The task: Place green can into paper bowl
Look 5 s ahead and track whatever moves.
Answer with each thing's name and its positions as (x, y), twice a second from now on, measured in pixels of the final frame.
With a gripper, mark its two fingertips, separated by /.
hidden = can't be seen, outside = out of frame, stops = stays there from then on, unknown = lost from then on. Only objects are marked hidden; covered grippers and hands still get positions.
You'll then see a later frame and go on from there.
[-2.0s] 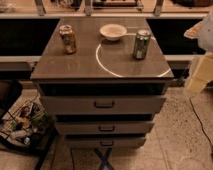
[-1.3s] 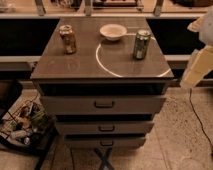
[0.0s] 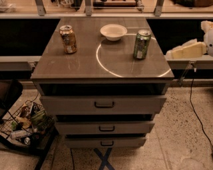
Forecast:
robot gripper: (167, 55)/(202, 23) (166, 51)/(203, 20) (163, 49)/(202, 21) (153, 48)/(188, 26) (144, 47)/(175, 30) (138, 48)/(168, 30) (134, 47)/(163, 29) (131, 45)/(158, 27) (128, 45)/(154, 27) (126, 44)/(149, 27) (127, 40)/(142, 29)

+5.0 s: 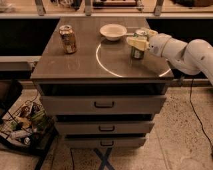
green can: (139, 44) (140, 44) (140, 39) (139, 26) (132, 18) (126, 18) (119, 17) (114, 15) (111, 14) stops
robot gripper: (127, 40)/(142, 29) (129, 39)/(141, 30) (130, 34)/(141, 25) (127, 20)/(141, 11) (120, 12)/(134, 3) (115, 11)/(127, 3) (109, 10)/(120, 3) (104, 8)/(115, 1) (100, 7)/(111, 1) (99, 8)/(110, 1) (100, 10)/(111, 3)

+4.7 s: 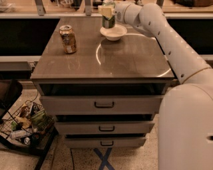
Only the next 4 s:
green can: (109, 14) (111, 16) (113, 17) (115, 19) (116, 22) (117, 25) (116, 25) (115, 25) (114, 25)
robot gripper: (99, 8)/(110, 2) (101, 10)/(112, 4) (104, 12)/(114, 6) (106, 14)/(116, 8) (107, 17)/(117, 11) (108, 20)/(118, 14) (108, 21)/(118, 15) (105, 22)/(120, 15) (100, 27)/(126, 17)

